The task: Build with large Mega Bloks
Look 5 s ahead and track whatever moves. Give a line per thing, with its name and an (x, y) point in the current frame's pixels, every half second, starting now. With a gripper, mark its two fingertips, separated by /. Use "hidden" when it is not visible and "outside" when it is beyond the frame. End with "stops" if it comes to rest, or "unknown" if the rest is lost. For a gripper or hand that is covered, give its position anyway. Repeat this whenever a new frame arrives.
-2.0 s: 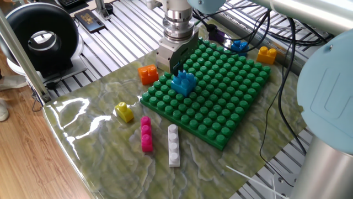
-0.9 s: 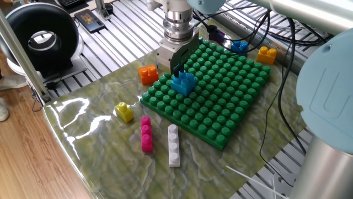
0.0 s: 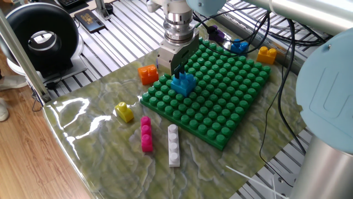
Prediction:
robot gripper: (178, 78)/(182, 75) (178, 79)/(183, 75) (180, 80)/(185, 75) (182, 82)/(187, 77) (183, 81)/(188, 76) (184, 81)/(188, 77) (184, 82)/(189, 77) (184, 82)/(189, 77) (184, 81)/(188, 77) (183, 81)/(188, 76) (182, 79)/(186, 75)

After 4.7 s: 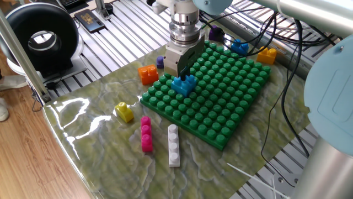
robot gripper: (183, 81)/(188, 76) (181, 79)/(185, 74) (178, 76)/(183, 72) (176, 75)/(181, 71) (176, 76)/(181, 72) (177, 77)/(181, 73) (176, 77)/(181, 74) (176, 76)/(181, 72) (165, 69)/(171, 65) (153, 66)/(159, 62) (142, 66)/(148, 62)

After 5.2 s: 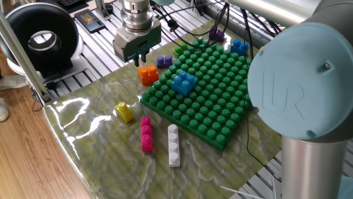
robot gripper: (137, 66)/(144, 62) (134, 65)/(142, 61) (134, 63)/(145, 59) (132, 64)/(151, 56) (136, 64)/(154, 57) (138, 66)/(156, 60) (137, 69)/(155, 63) (137, 71)/(155, 64) (136, 72)/(157, 64) (135, 74)/(158, 65) (136, 75)/(159, 67)

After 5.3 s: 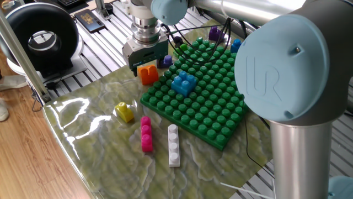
orange block: (148, 75) (148, 75) (148, 75) (148, 75) (147, 73) (147, 69) (147, 64) (157, 61) (169, 61) (176, 64) (177, 65)
robot gripper: (136, 76)/(159, 68) (138, 77)/(157, 70) (138, 78)/(157, 71) (138, 79)/(156, 72) (137, 77)/(156, 69) (137, 74)/(155, 65) (137, 70)/(155, 60) (148, 68)/(164, 56) (162, 68)/(175, 56) (170, 72)/(181, 59) (171, 73)/(182, 59)

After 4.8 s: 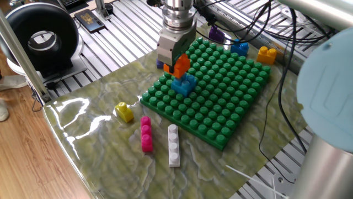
orange block: (177, 65) (176, 64) (175, 63) (176, 64) (179, 69) (181, 71) (183, 74) stops
robot gripper: (172, 73)/(183, 60) (170, 72)/(182, 59) (169, 70)/(181, 57) (169, 71)/(182, 58) (173, 76)/(185, 63) (175, 79)/(187, 65) (177, 81)/(189, 68) stops

